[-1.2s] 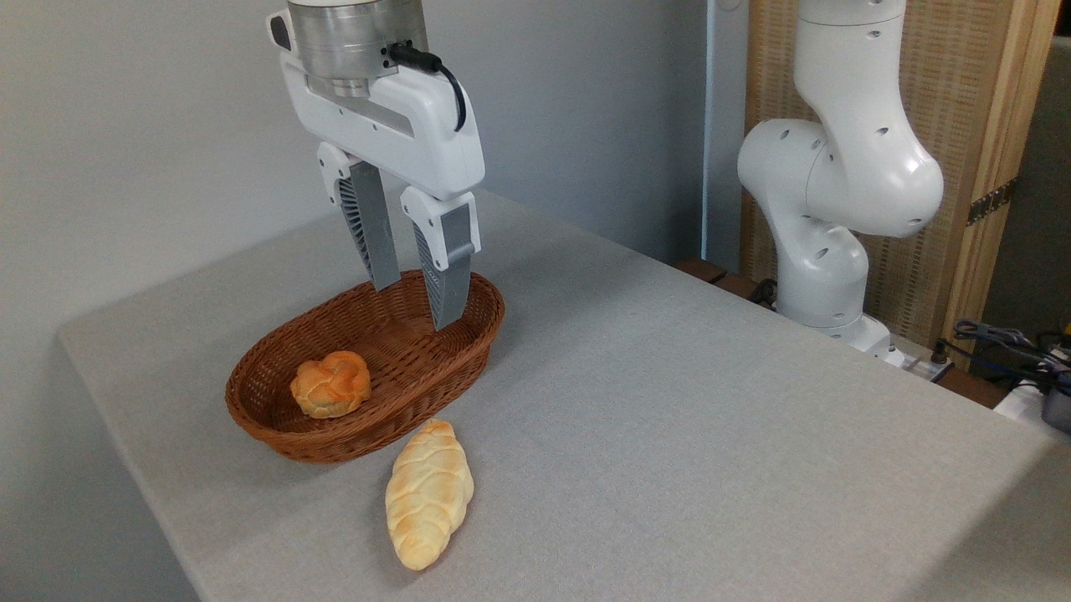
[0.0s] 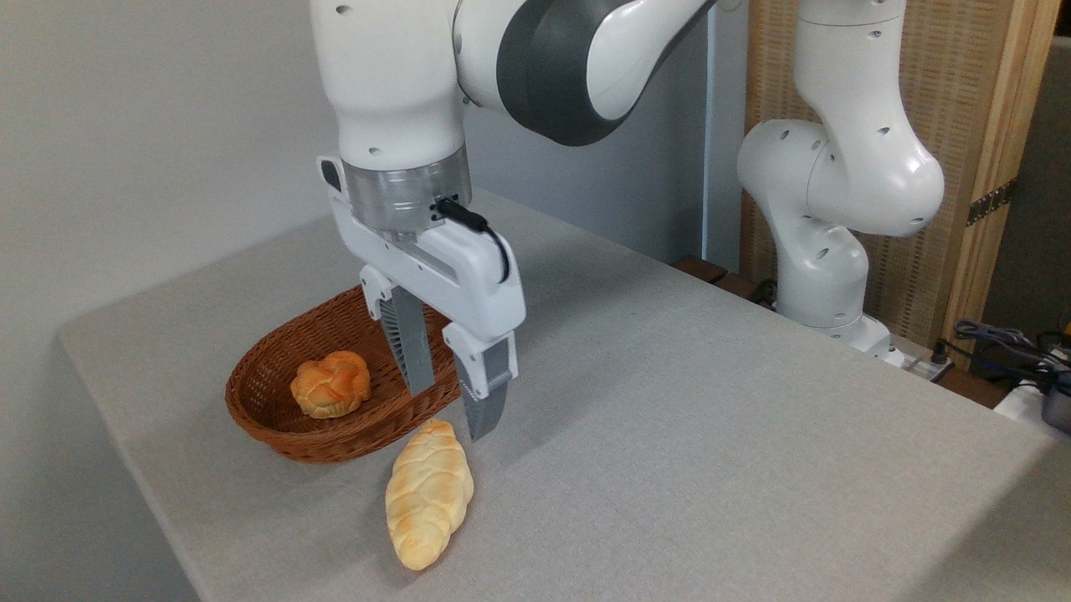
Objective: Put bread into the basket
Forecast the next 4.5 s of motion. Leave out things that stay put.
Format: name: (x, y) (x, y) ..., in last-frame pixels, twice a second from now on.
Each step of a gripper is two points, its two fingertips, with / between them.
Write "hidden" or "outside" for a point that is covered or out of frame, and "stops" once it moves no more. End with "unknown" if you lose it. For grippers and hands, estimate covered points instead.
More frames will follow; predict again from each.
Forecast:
long pale croissant: (428, 493) (428, 493) (428, 493) (427, 492) (421, 465) (408, 400) (395, 334) (391, 304) (404, 328) (416, 351)
robot gripper: (422, 393)/(479, 438) (397, 437)/(476, 460) (373, 483)/(467, 488) (376, 492)/(466, 500) (378, 469)/(458, 481) (377, 399)/(439, 417) (376, 329)/(421, 353) (379, 290)/(418, 317) (391, 296)/(439, 324) (403, 302)/(459, 331)

